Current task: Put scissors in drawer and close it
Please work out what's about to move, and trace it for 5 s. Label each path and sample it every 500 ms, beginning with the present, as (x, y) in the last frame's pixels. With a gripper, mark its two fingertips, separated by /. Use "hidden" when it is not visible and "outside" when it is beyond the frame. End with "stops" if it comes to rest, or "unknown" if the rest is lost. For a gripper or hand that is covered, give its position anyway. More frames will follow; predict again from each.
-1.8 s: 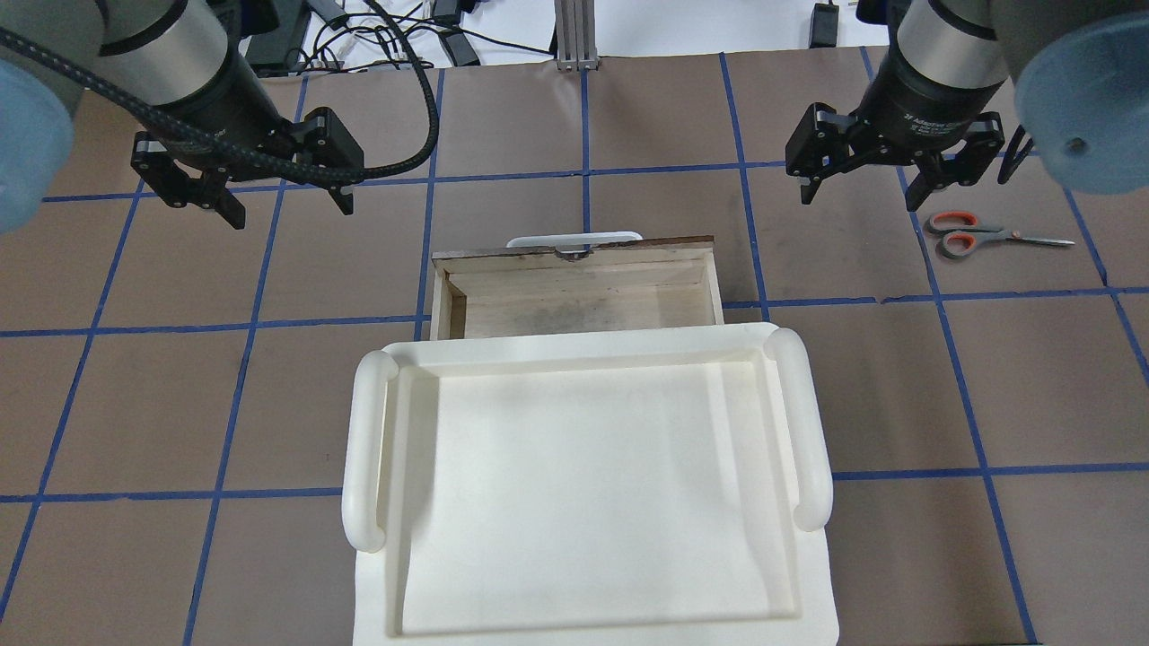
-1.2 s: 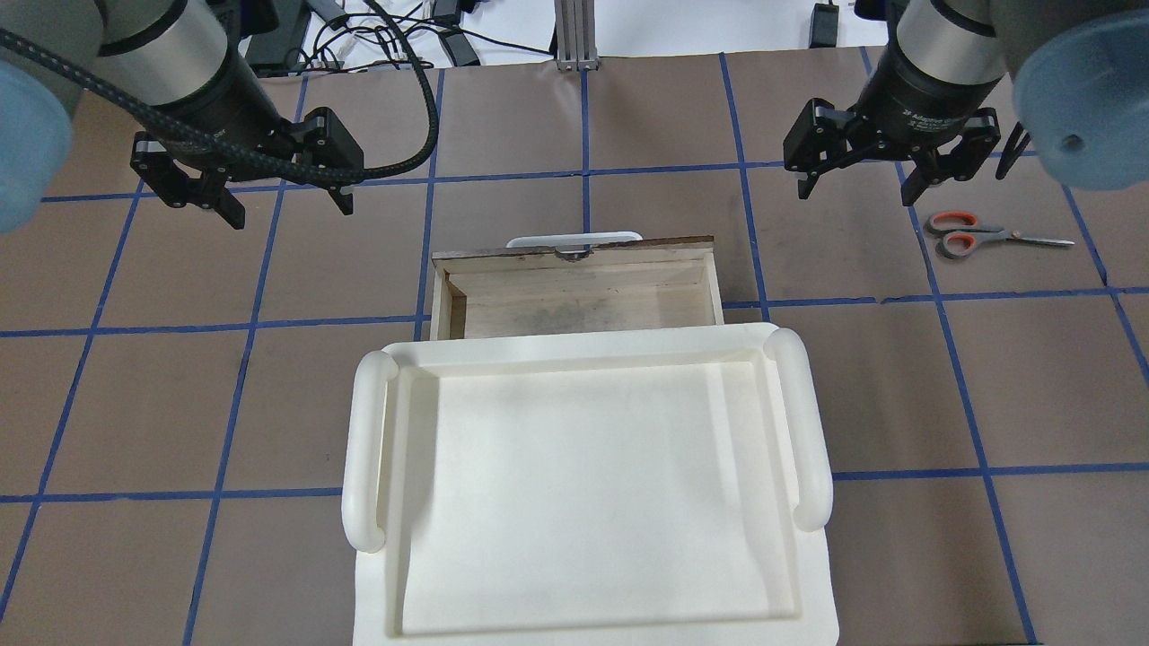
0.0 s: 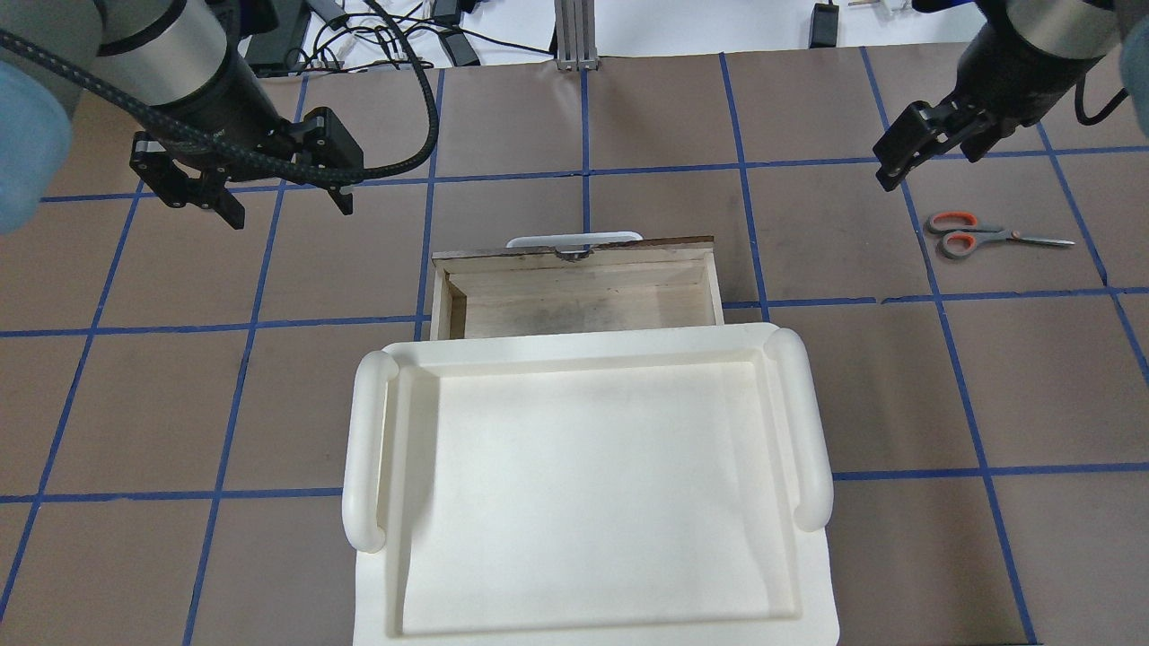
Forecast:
robot's right gripper: (885, 181)/(963, 155) (969, 197)/(1017, 149) (1002, 207)/(1035, 152) (1029, 225)/(1040, 169) (1028, 237)/(1038, 184) (1027, 247)/(1029, 194) (1021, 259)/(1014, 207) (1016, 262)/(1002, 210) (1007, 267)/(994, 217) (1004, 260)/(994, 225) (1008, 240)/(1002, 224)

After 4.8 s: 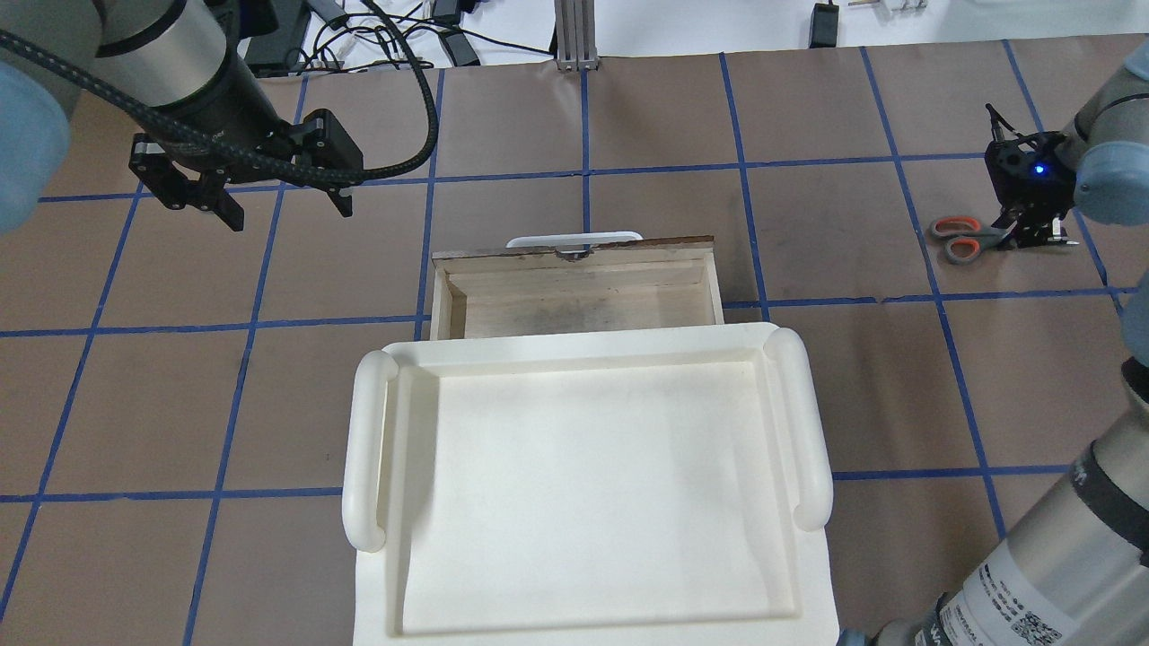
orange and grey scissors: (991, 239) (994, 216) (966, 184) (901, 157) (780, 179) (681, 217) (613, 255) (568, 283) (553, 297) (544, 308) (544, 311)
robot's right gripper: (1005, 245)/(1000, 229) (1011, 218)/(1005, 200) (995, 176)/(988, 157) (917, 160)/(911, 139) (789, 186)/(783, 164) (693, 226)/(688, 204) (627, 266)/(623, 244) (591, 293)/(587, 271) (572, 311)/(570, 289) (570, 320)/(568, 299) (570, 322)/(568, 301)

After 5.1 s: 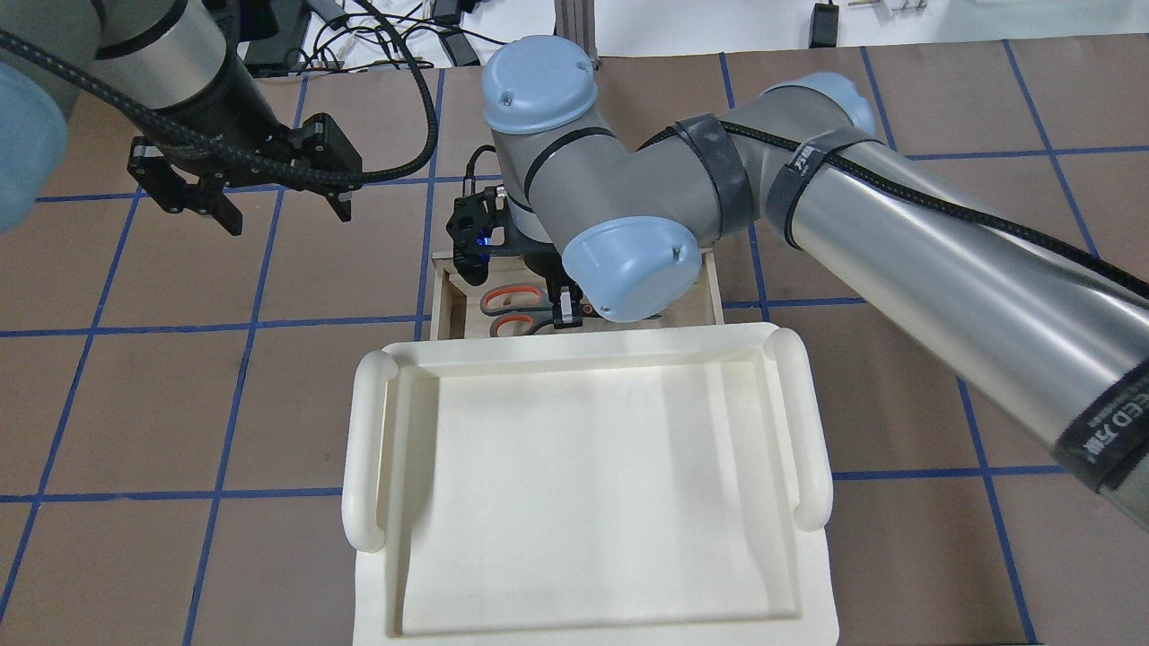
robot's left gripper: (242, 226)/(342, 212) (242, 226)/(342, 212) (243, 225)/(343, 212) (243, 225)/(343, 212) (243, 225)/(343, 212) (243, 225)/(343, 212) (244, 225)/(344, 211) (265, 202)/(360, 188) (348, 172)/(434, 154) (426, 164)/(503, 145) (478, 181)/(548, 164)
robot's right gripper: (570, 322)/(568, 301) (560, 329)/(558, 263) (594, 278)/(620, 211) (647, 212)/(718, 176) (720, 170)/(805, 157) (747, 174)/(837, 173) (756, 168)/(849, 168) stops

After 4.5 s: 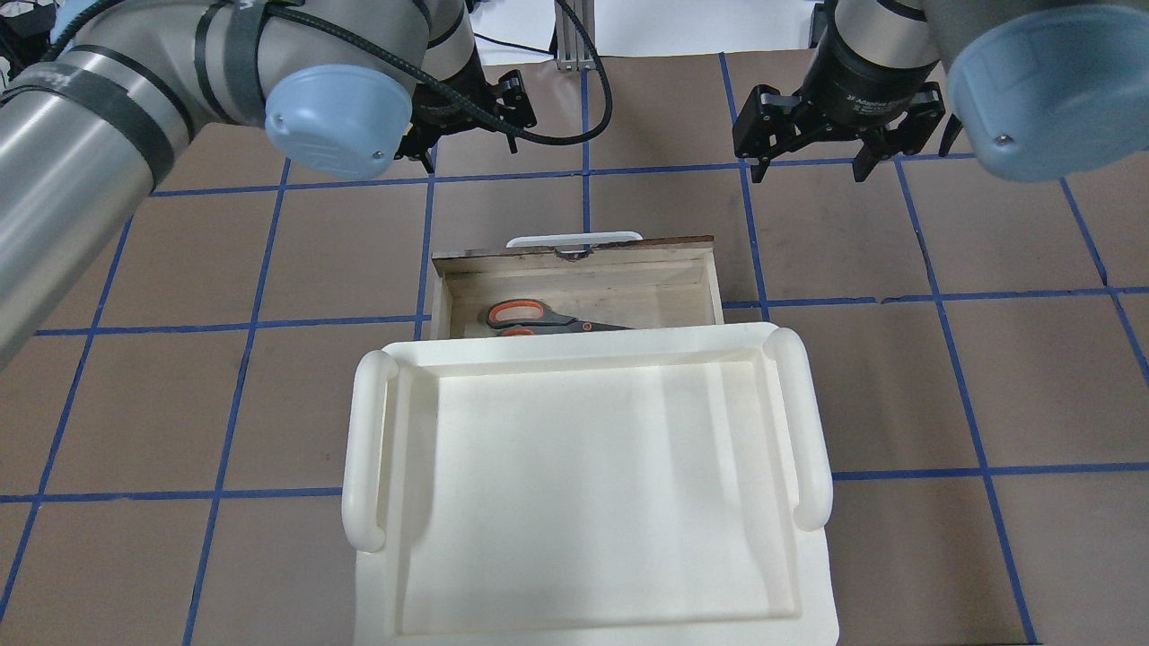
wooden drawer with white handle: (576, 298) (576, 298) (576, 298) (576, 313) (578, 371) hidden hidden hidden hidden hidden hidden
robot's left gripper: (433, 164)/(508, 145) (481, 182)/(551, 166) (506, 208)/(574, 197) (521, 248)/(590, 240) (513, 311)/(585, 311) (500, 355)/(574, 358) (502, 300)/(574, 301) (468, 212)/(551, 214) (340, 238)/(439, 234) (240, 252)/(339, 245) (244, 220)/(341, 215)

